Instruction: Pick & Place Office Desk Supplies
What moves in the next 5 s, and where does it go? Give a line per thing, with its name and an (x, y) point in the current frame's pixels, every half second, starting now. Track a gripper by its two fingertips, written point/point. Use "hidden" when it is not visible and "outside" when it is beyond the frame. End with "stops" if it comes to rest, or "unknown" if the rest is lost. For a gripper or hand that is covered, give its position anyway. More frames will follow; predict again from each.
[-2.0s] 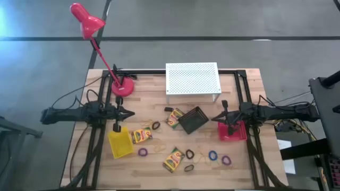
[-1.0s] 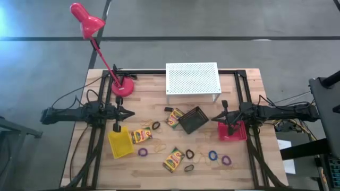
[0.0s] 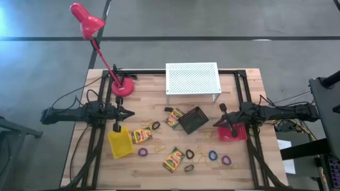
black plastic basket: (193, 120) (193, 120) (193, 120) (193, 120) (193, 119) (193, 119) (191, 122) (195, 109) (204, 83) (207, 71) (208, 71)
yellow and green crayon box: (175, 118) (175, 118) (175, 118) (175, 118) (175, 118) (175, 118) (173, 120) (169, 122) stops
robot's left gripper: (135, 113)/(135, 114) (135, 113)/(135, 114) (135, 113)/(135, 114) (132, 110)/(132, 111) (136, 113)/(136, 114) (141, 118)/(141, 119) (149, 128)/(149, 128) (155, 134)/(155, 135) (159, 139)/(159, 139) stops
robot's right gripper: (213, 127)/(213, 127) (211, 119)/(211, 119) (202, 115)/(202, 115) (189, 131)/(189, 130) (183, 131)/(186, 125) (185, 128)/(187, 124) (189, 135)/(189, 135) (199, 131)/(199, 131) (210, 89)/(210, 89) (210, 82)/(210, 81) (211, 82)/(211, 82)

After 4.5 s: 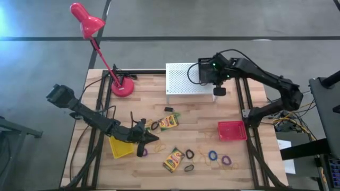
pink plastic basket: (232, 131) (232, 131) (232, 131) (232, 131) (232, 131) (232, 131) (227, 131) (205, 126) (174, 109) (171, 84) (178, 75)
tan rubber band: (207, 135) (207, 135) (207, 135) (207, 135) (207, 135) (207, 135) (205, 136) (201, 136) stops
robot's right gripper: (210, 82)/(210, 81) (211, 82)/(211, 82) (212, 84)/(212, 80) (218, 99)/(220, 94) (222, 132)/(225, 128) (217, 134)/(222, 130) (216, 139)/(219, 137) (202, 149)/(202, 149) (175, 129)/(175, 129) (172, 91)/(172, 91) (175, 83)/(175, 83)

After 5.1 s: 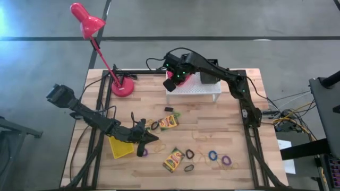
pink plastic basket: (179, 74) (180, 73) (180, 73) (181, 72) (186, 70) (185, 68) (180, 67) stops
robot's right gripper: (175, 83)/(175, 83) (171, 81)/(174, 78) (184, 87)/(183, 81) (185, 83)/(183, 79) (184, 80)/(184, 79) (179, 77)/(179, 77) (173, 74)/(173, 73) (172, 75)/(172, 74) (170, 76)/(170, 74) (171, 73)/(172, 68) (198, 78)/(200, 74)

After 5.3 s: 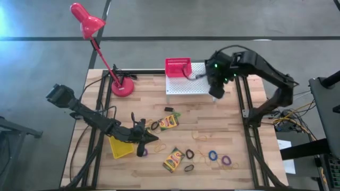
robot's left gripper: (158, 139)/(158, 139) (158, 139)/(158, 139) (158, 139)/(158, 139) (158, 139)/(158, 139) (158, 139)/(158, 139) (158, 139)/(158, 139) (156, 143)/(156, 143) (136, 161)/(136, 161) (125, 151)/(127, 157) (128, 154)/(130, 159) (129, 160)/(129, 160)
robot's right gripper: (212, 88)/(214, 82) (214, 87)/(213, 81) (214, 83)/(214, 81) (208, 80)/(208, 80) (206, 79)/(206, 79) (205, 81)/(206, 77) (193, 101)/(193, 97) (184, 154)/(183, 151) (177, 158)/(177, 156) stops

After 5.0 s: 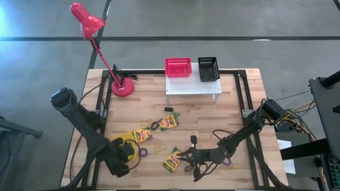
yellow plastic basket: (124, 148) (140, 151) (157, 155) (159, 155) (162, 155) (167, 141) (174, 117) (180, 93) (181, 87) (181, 84) (181, 83)
robot's left gripper: (129, 160)/(129, 160) (146, 165)/(146, 166) (151, 166)/(151, 167) (151, 164)/(150, 165) (153, 159)/(152, 162) (151, 142)/(149, 152) (152, 138)/(153, 145) stops
robot's right gripper: (177, 158)/(177, 155) (177, 161)/(176, 159) (171, 159)/(169, 151) (167, 161)/(164, 156) (167, 160)/(167, 159) (177, 153)/(177, 153) (177, 107)/(177, 107) (182, 95)/(182, 95) (182, 93)/(182, 93) (181, 92)/(181, 88) (180, 94)/(179, 89)

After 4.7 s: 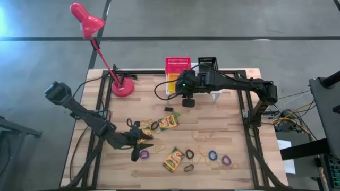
tan rubber band: (199, 137) (199, 137) (199, 137) hidden hidden (190, 134) (203, 87) (207, 66) (205, 68) (204, 71) (205, 72)
robot's right gripper: (181, 92)/(181, 87) (179, 99)/(179, 94) (196, 140)/(196, 137) (194, 140)/(195, 135) (195, 139)/(195, 138) (190, 135)/(190, 135) (199, 88)/(200, 88) (204, 64)/(204, 64) (204, 70)/(204, 70) (205, 71)/(207, 69) (205, 117)/(206, 114)

